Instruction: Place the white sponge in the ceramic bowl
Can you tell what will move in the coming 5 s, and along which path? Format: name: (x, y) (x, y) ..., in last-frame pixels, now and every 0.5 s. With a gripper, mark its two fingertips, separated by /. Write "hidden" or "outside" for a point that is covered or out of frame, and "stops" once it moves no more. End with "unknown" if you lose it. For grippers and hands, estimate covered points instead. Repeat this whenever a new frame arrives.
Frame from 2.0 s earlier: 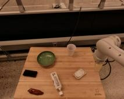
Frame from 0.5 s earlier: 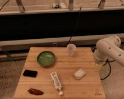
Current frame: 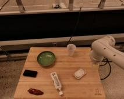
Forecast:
robot's right gripper: (94, 71)/(90, 58) (91, 72)/(85, 59) (88, 73)/(82, 60) (88, 73)/(80, 61) (87, 75)/(78, 63) (86, 76)/(77, 66) (86, 78)/(76, 68) (86, 79)/(76, 70) (86, 80)/(76, 70) (86, 80)/(76, 71) (85, 81)/(75, 71)

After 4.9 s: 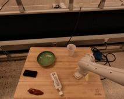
white sponge: (80, 74) (80, 74) (80, 74) (80, 74) (81, 74) (81, 73) (79, 69) (75, 63) (71, 59) (67, 56) (62, 54)
robot's right gripper: (86, 81)/(76, 71) (85, 81)/(75, 71) (84, 81)/(75, 72) (84, 81)/(74, 72) (81, 79)/(77, 75) (79, 75)/(78, 74) (78, 72)/(77, 71) (75, 67)/(74, 66) (71, 64)/(70, 63) (67, 61)/(66, 60) (64, 58)/(63, 58)

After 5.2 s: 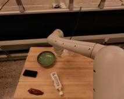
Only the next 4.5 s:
white sponge: (60, 53) (57, 53) (54, 53) (52, 52) (52, 52) (51, 52) (50, 53) (50, 53) (50, 53) (51, 55)
robot's right gripper: (61, 58)/(60, 57) (58, 57)/(57, 56) (56, 56)/(55, 55) (54, 55)/(53, 55) (54, 55)/(53, 55) (53, 56)/(52, 55) (52, 56)/(51, 55) (53, 56)/(50, 55) (56, 57)/(47, 53) (56, 57)/(46, 53)

